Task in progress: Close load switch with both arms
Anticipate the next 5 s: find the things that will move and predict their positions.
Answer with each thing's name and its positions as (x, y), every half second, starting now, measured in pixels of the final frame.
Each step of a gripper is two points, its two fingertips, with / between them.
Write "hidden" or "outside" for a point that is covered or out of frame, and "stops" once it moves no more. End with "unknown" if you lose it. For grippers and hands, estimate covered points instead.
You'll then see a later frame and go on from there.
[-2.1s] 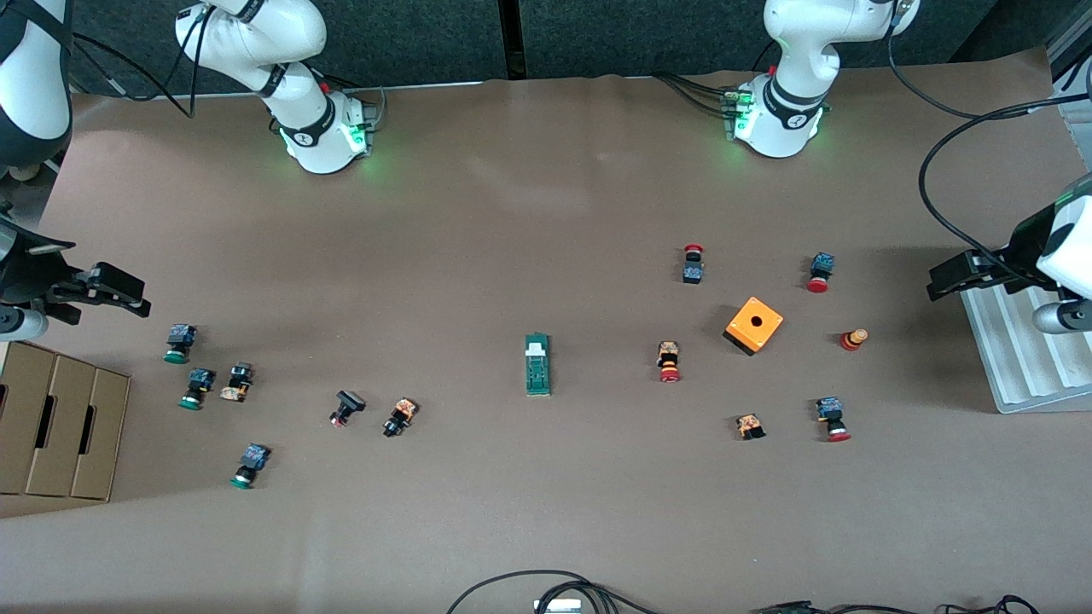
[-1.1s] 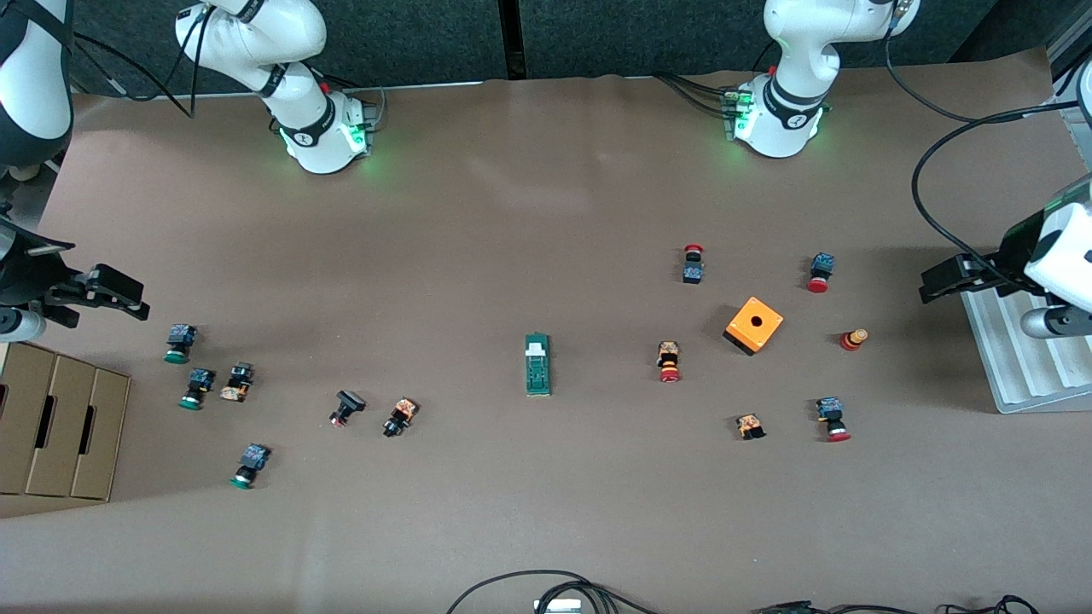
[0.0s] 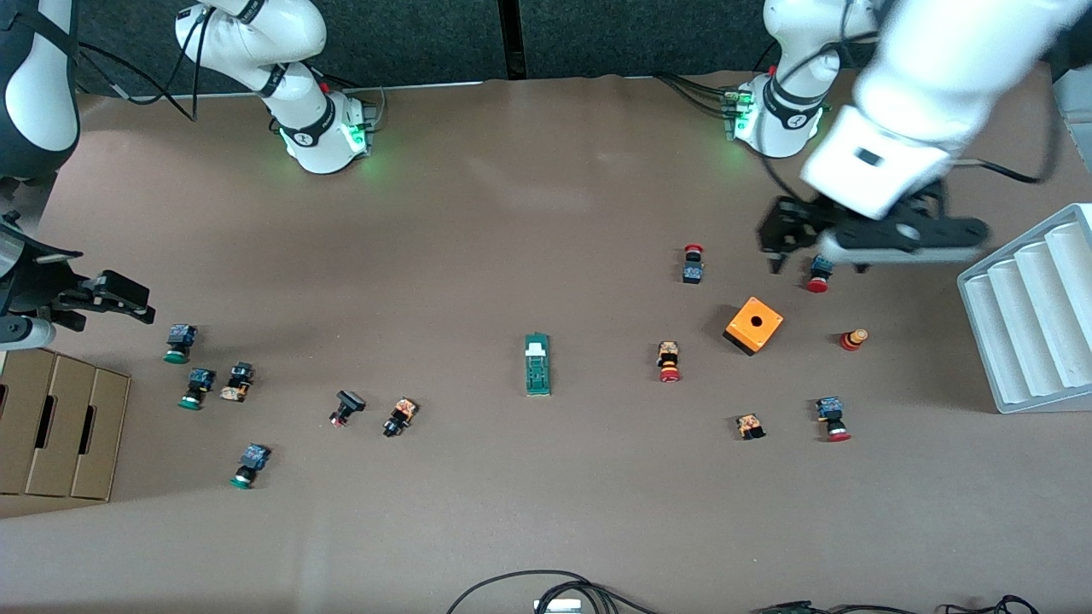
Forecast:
robot's left gripper: (777, 269)/(854, 267) (671, 251)/(750, 246) (577, 238)/(647, 229) (534, 235)/(597, 223) (506, 264)/(560, 253) (495, 285)/(545, 277) (502, 299)/(548, 292) (509, 319)/(554, 314) (513, 332)/(557, 329) (514, 340)/(558, 337) (513, 344)/(557, 342)
robot's right gripper: (87, 325)/(151, 319) (90, 325)/(154, 319) (91, 325)/(153, 319) (95, 326)/(158, 319) (96, 326)/(159, 319) (96, 326)/(159, 319) (100, 326)/(163, 318) (162, 345)/(225, 332) (178, 351)/(237, 338) (265, 367)/(316, 371) (393, 354)/(432, 379)

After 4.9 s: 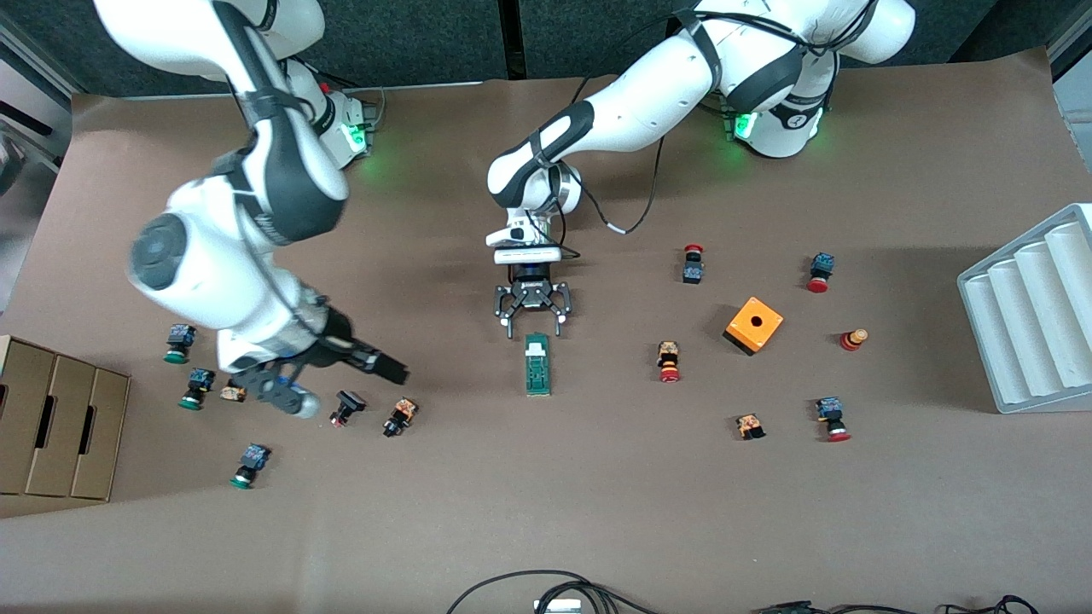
robot's right gripper: (363, 358)/(405, 379) (457, 349)/(489, 381) (494, 348)/(519, 385) (503, 355)/(524, 394) (512, 356)/(533, 395) (518, 353)/(538, 392) (525, 349)/(545, 388) stops

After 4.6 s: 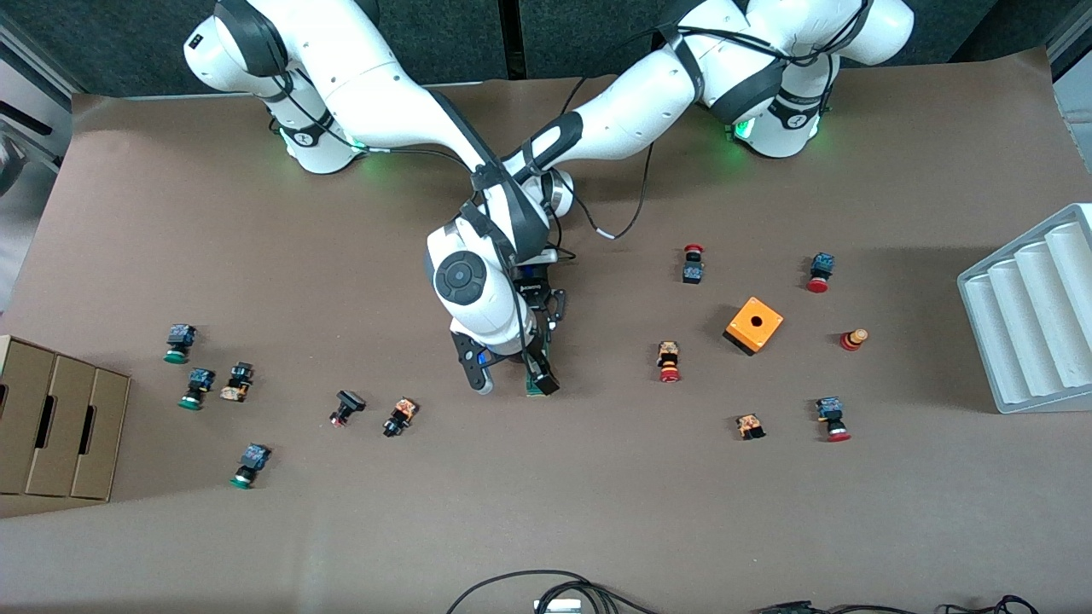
robot's right gripper: (534, 346)/(552, 384) (527, 346)/(542, 384) (521, 337)/(533, 367) (524, 332)/(535, 359) stops

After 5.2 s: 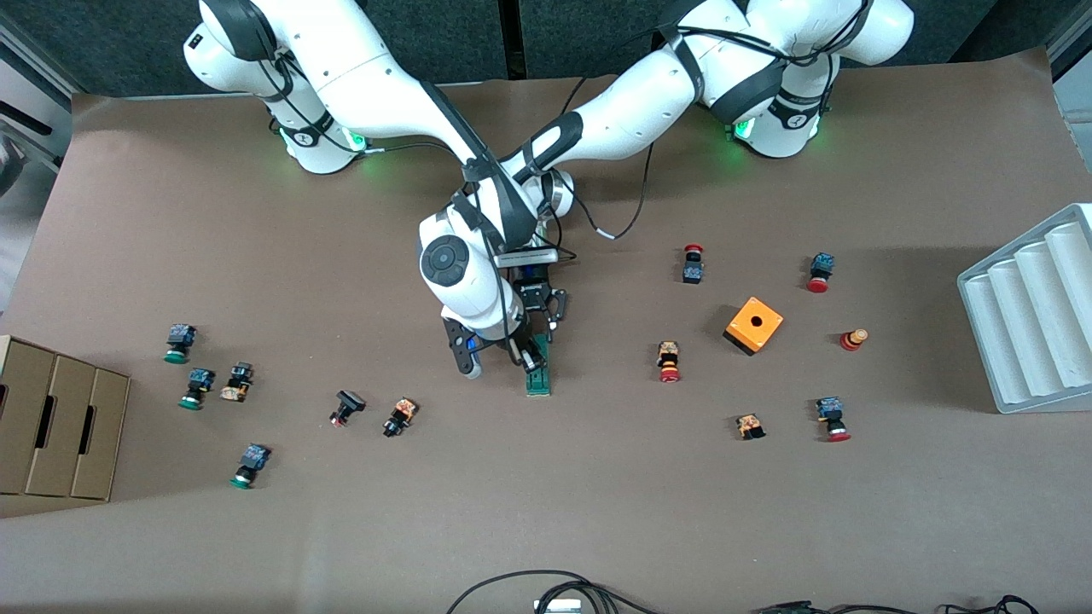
robot's right gripper: (535, 352)/(540, 363) (535, 354)/(539, 364) (536, 361)/(539, 368) (535, 366)/(537, 373) (536, 368)/(539, 376) (536, 375)/(538, 382) (535, 385)/(537, 393) (535, 388)/(537, 396) (529, 388)/(533, 401) (451, 383)/(471, 423) (292, 321)/(331, 347)

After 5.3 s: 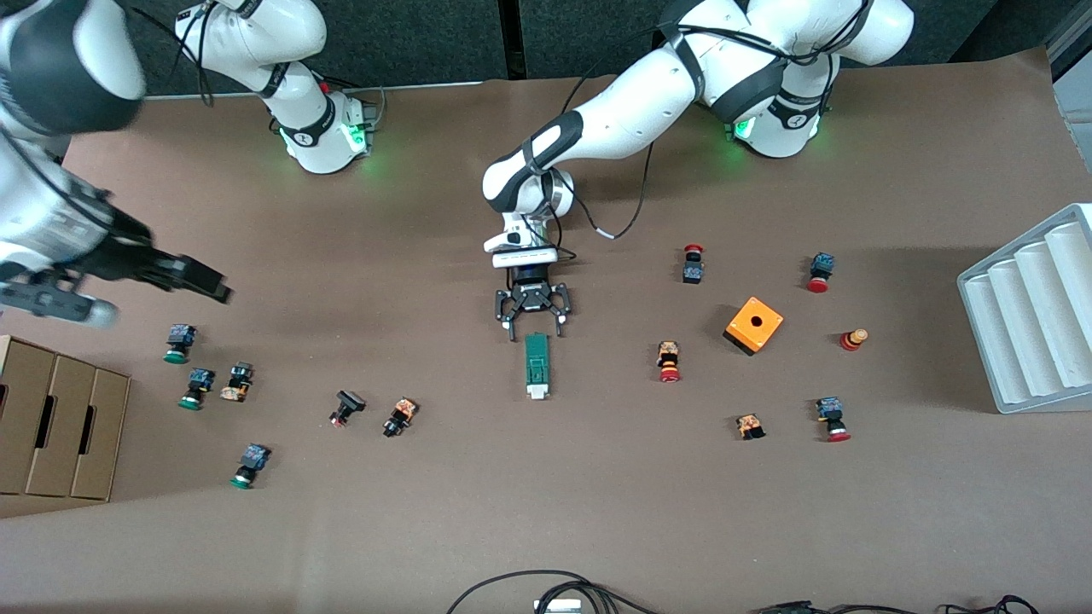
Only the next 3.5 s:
robot's left gripper: (516, 345)/(559, 340) (513, 337)/(557, 328) (502, 320)/(549, 308) (495, 286)/(547, 271) (519, 256)/(580, 243) (583, 250)/(656, 244) (688, 278)/(770, 278) (854, 327)/(935, 325)
robot's right gripper: (174, 288)/(225, 298) (93, 290)/(155, 289) (80, 295)/(143, 294) (85, 297)/(150, 295) stops

